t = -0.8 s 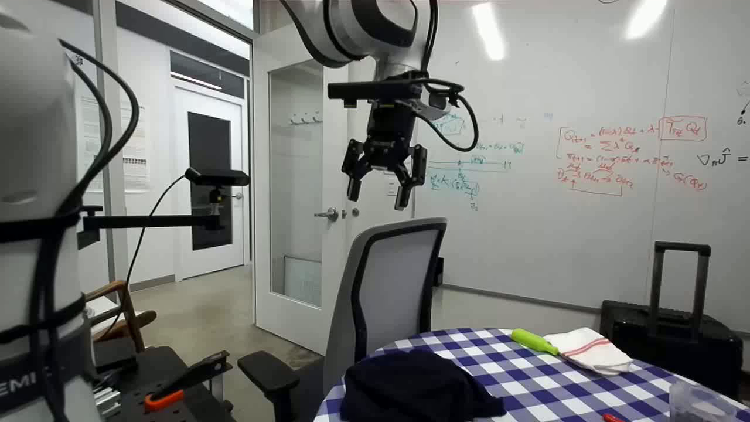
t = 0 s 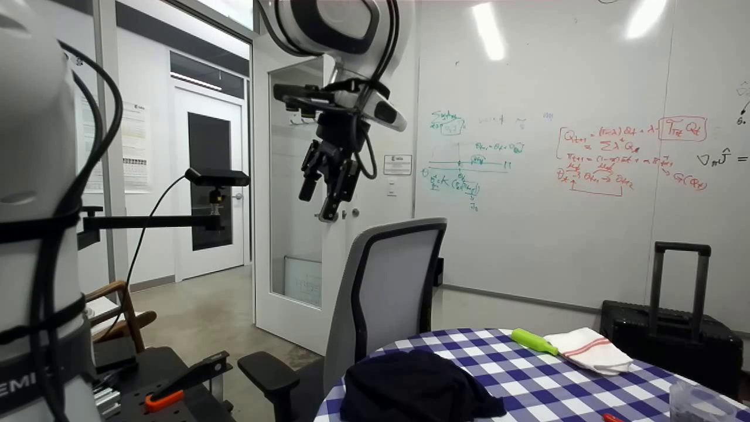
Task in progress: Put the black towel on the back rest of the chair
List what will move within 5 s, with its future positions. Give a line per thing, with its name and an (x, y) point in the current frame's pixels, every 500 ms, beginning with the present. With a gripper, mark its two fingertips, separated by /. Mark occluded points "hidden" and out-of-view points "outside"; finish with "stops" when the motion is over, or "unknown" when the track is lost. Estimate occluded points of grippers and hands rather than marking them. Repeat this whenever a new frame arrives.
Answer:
gripper: (327, 221)/(307, 202) (318, 226)/(304, 207) (333, 249)/(334, 232) (354, 281)/(363, 264) (364, 310)/(374, 292) (377, 328)/(386, 310) (387, 351)/(396, 332) (388, 370)/(398, 350) (393, 376)/(398, 365) (395, 373)/(400, 362) (403, 363)/(405, 358)

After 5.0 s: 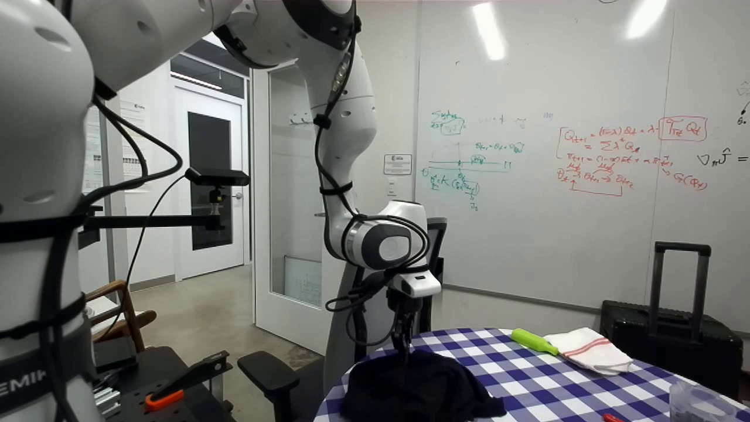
black towel: (417, 388) (418, 384) (428, 351) (433, 319) (442, 285) (461, 246) (439, 218) (420, 226) (425, 248) (435, 258) (435, 258)
gripper: (403, 363)/(405, 358) (407, 352)/(407, 351) (429, 291)/(430, 290) (435, 222)/(435, 221) (448, 182)/(448, 180) (459, 136)/(459, 135) (414, 114)/(414, 113) (362, 154)/(361, 153) (338, 202)/(336, 198) (341, 202)/(334, 197) (348, 189)/(333, 183)

